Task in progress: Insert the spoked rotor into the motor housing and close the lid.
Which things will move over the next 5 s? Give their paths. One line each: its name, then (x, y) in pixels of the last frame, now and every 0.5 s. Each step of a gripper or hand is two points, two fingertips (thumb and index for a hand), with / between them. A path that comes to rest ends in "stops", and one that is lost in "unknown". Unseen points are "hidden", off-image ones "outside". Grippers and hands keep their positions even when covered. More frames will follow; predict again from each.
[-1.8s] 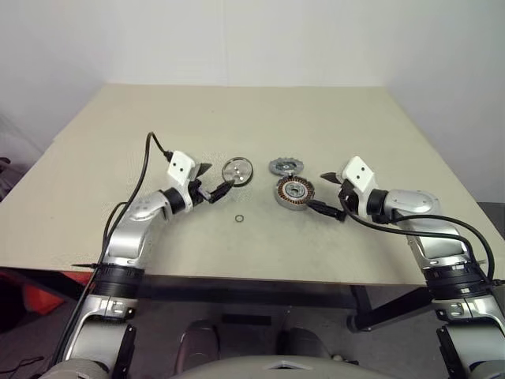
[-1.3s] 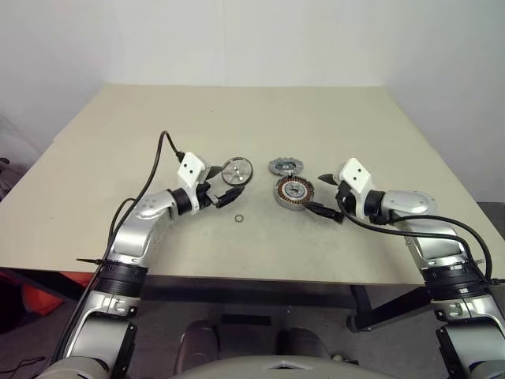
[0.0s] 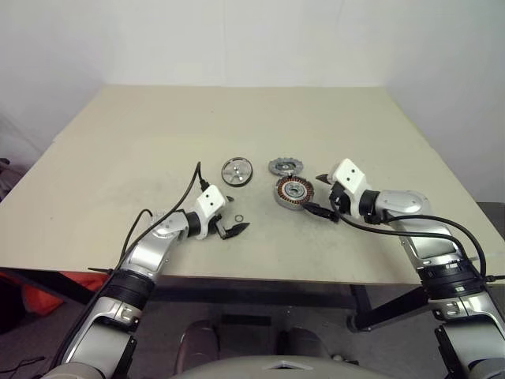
motor housing with copper coils: (294, 193) (294, 193) (294, 193) (294, 193) (294, 193) (291, 198) (289, 204) (286, 207) stops
grey motor lid: (286, 167) (286, 167) (286, 167) (286, 167) (286, 167) (281, 172) (276, 178) (272, 179) stops
left gripper: (234, 199)/(250, 223) (226, 192)/(245, 215) (224, 191)/(242, 214) (224, 192)/(243, 215) (223, 191)/(241, 214) (222, 192)/(241, 214) (221, 193)/(241, 214) (221, 194)/(241, 215) (220, 199)/(237, 220) (228, 201)/(244, 224) (237, 206)/(248, 225)
right gripper: (316, 178)/(301, 205) (297, 189)/(290, 215) (296, 189)/(290, 216) (293, 191)/(287, 217) (294, 192)/(289, 208) (291, 198)/(287, 214) (288, 203)/(285, 220) (283, 204)/(278, 225) (281, 191)/(277, 213) (282, 187)/(275, 208) (286, 183)/(275, 203)

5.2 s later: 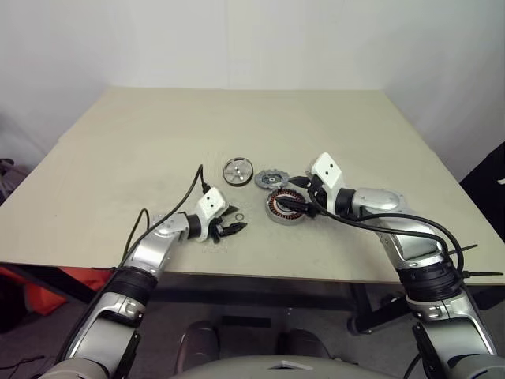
small metal ring washer: (239, 218) (239, 217) (251, 200) (282, 207) (287, 207) (290, 207) stops
left gripper: (239, 209)/(248, 224) (241, 213)/(245, 220) (251, 196)/(255, 201) (282, 202)/(285, 208) (286, 202)/(290, 208) (289, 202)/(293, 208) (292, 203)/(296, 208) (292, 202)/(296, 209) (286, 192)/(291, 201) (270, 181)/(275, 190) (251, 183)/(259, 192)
right gripper: (288, 180)/(275, 200) (290, 178)/(278, 197) (314, 192)/(301, 212) (327, 213)/(315, 235) (328, 209)/(315, 231) (328, 204)/(314, 226) (328, 202)/(313, 223) (329, 202)/(313, 223) (322, 196)/(307, 213) (306, 191)/(296, 200) (289, 200)/(285, 204)

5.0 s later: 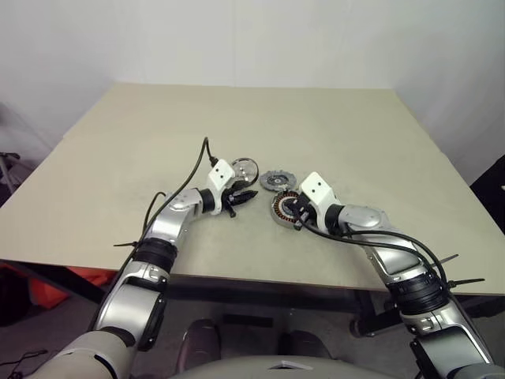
spoked metal rotor: (243, 172) (243, 172) (243, 172) (246, 171) (248, 170) (251, 166) (230, 153) (273, 171) (290, 198) (299, 204) (295, 204)
left gripper: (251, 183)/(259, 192) (246, 183)/(253, 191) (230, 172)/(237, 178) (238, 174)/(241, 178) (247, 172)/(249, 176) (248, 167)/(250, 171) (226, 155)/(228, 159) (264, 171)/(266, 176) (282, 194)/(283, 199) (290, 201)/(291, 206) (287, 201)/(288, 206)
right gripper: (289, 200)/(285, 204) (295, 194)/(292, 198) (298, 190)/(295, 194) (299, 190)/(296, 194) (299, 189)/(296, 193) (299, 189)/(296, 193) (305, 189)/(303, 192) (335, 205)/(332, 208) stops

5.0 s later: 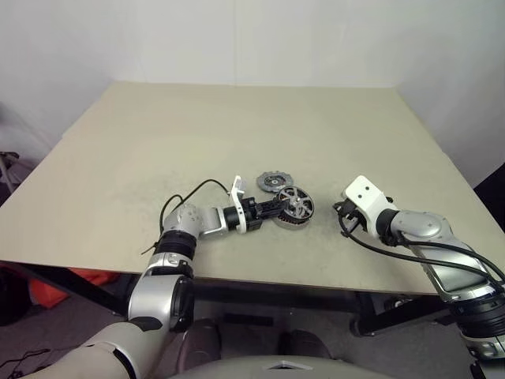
spoked metal rotor: (295, 204) (287, 201) (287, 203) (285, 205) (285, 205) (285, 205) (282, 204) (275, 201) (363, 192) (366, 216) (365, 216)
motor housing with copper coils: (291, 210) (285, 208) (285, 208) (285, 208) (285, 208) (285, 208) (282, 207) (274, 204) (362, 195) (365, 220) (364, 220)
grey motor lid: (275, 182) (271, 179) (271, 179) (271, 179) (271, 179) (271, 179) (267, 180) (258, 181) (331, 170) (341, 187) (343, 188)
left gripper: (287, 201)/(288, 206) (280, 199)/(281, 204) (270, 191)/(272, 196) (255, 186)/(256, 190) (249, 186)/(250, 189) (242, 186)/(243, 189) (240, 186)/(241, 189) (240, 186)/(241, 189) (236, 185)/(237, 188) (236, 185)/(237, 188) (241, 187)/(242, 190)
right gripper: (335, 205)/(332, 208) (331, 200)/(327, 203) (316, 196)/(313, 199) (298, 188)/(295, 191) (298, 188)/(296, 191) (298, 188)/(296, 191) (298, 189)/(295, 192) (297, 189)/(294, 193) (297, 189)/(294, 193) (295, 190)/(293, 193) (339, 214)/(336, 217)
human hand: outside outside outside outside outside (372, 151)/(333, 150) (329, 176)/(285, 177) (294, 194)/(252, 208) (384, 189)/(344, 194) (398, 210)/(353, 197) outside

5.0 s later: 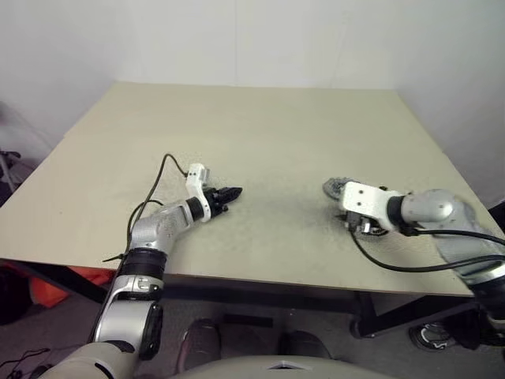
spoked metal rotor: (365, 216) (363, 216) (363, 216) (363, 216) (354, 212) (316, 201) (277, 189) (266, 188) (260, 192) stops
motor housing with copper coils: (364, 220) (362, 220) (362, 220) (362, 219) (352, 215) (314, 204) (277, 193) (265, 192) (260, 195) stops
grey motor lid: (343, 188) (342, 188) (342, 188) (342, 188) (337, 188) (312, 180) (287, 172) (284, 174) (282, 178) stops
left gripper: (241, 187)/(242, 190) (251, 193)/(252, 197) (253, 197)/(259, 202) (253, 196)/(259, 201) (248, 195)/(254, 201) (232, 193)/(239, 197) (216, 190)/(223, 194) (211, 190)/(218, 194) (210, 192)/(217, 196) (230, 186)/(237, 190) (234, 187)/(241, 191)
right gripper: (339, 214)/(336, 217) (374, 216)/(374, 229) (368, 216)/(367, 233) (365, 220)/(363, 235) (353, 217)/(351, 230) (310, 203)/(307, 212) (267, 188)/(264, 195) (252, 185)/(250, 193) (236, 189)/(233, 195) (272, 159)/(269, 163) (287, 181)/(280, 199)

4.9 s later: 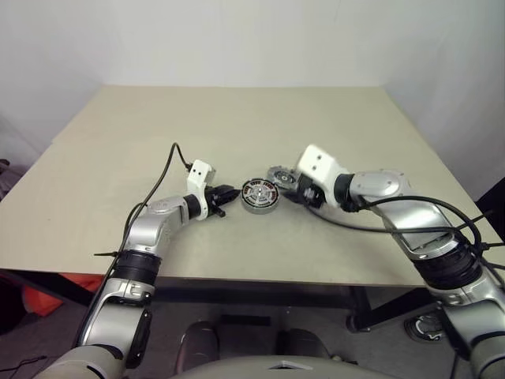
grey motor lid: (285, 178) (285, 178) (285, 178) (285, 178) (288, 182) (292, 185) (293, 186) (293, 186) (294, 186) (292, 186) (290, 180)
left gripper: (234, 186)/(241, 190) (234, 189)/(241, 193) (232, 191)/(238, 195) (230, 190)/(236, 194) (217, 186)/(223, 189) (226, 185)/(233, 189) (245, 184)/(252, 189) (247, 187)/(253, 192) (242, 189)/(248, 195) stops
right gripper: (290, 176)/(282, 194) (278, 198)/(273, 220) (273, 197)/(271, 215) (265, 192)/(263, 205) (257, 189)/(256, 201) (275, 184)/(273, 190) (305, 184)/(301, 189) (295, 182)/(293, 190) (298, 181)/(303, 193) (297, 185)/(299, 193) (288, 175)/(288, 183)

